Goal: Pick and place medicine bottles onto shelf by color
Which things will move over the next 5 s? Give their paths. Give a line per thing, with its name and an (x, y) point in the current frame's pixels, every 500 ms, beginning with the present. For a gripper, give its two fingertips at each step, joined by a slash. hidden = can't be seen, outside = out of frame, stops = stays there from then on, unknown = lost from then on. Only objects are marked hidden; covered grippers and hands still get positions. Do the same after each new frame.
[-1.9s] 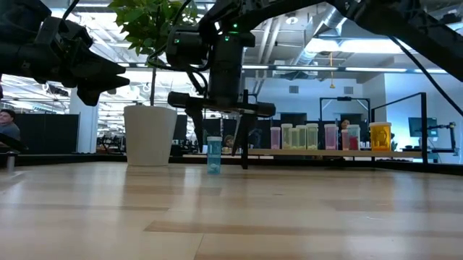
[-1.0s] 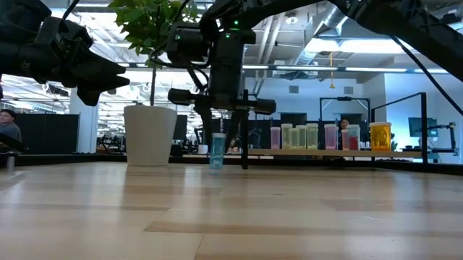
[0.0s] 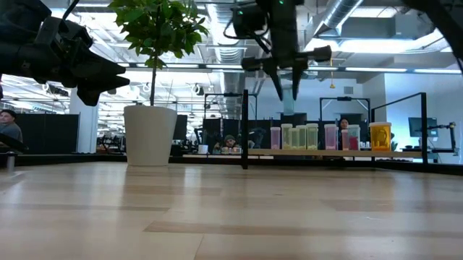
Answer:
blue medicine bottle: (288, 100) (288, 115) (294, 125) (295, 127) (289, 136) stops
robot's right gripper: (282, 102)/(295, 101) (285, 121)/(296, 121) (292, 130)/(302, 130) (294, 130)/(303, 130) (287, 138)/(297, 137) (283, 138)/(293, 138) (280, 137)/(293, 138) (279, 122)/(297, 122) (288, 66)/(308, 71) (311, 46)/(322, 64) (286, 43)/(301, 63)

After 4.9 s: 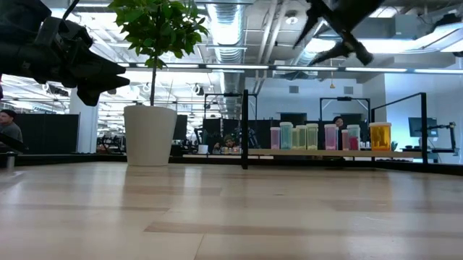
robot's right gripper: (297, 52)/(313, 70) (280, 4)/(286, 29) outside/(305, 25) (332, 9)/(327, 33) (347, 35)/(343, 55) (356, 48)/(354, 66) (358, 62)/(359, 79) (358, 80)/(360, 95) (360, 95)/(363, 108) stops

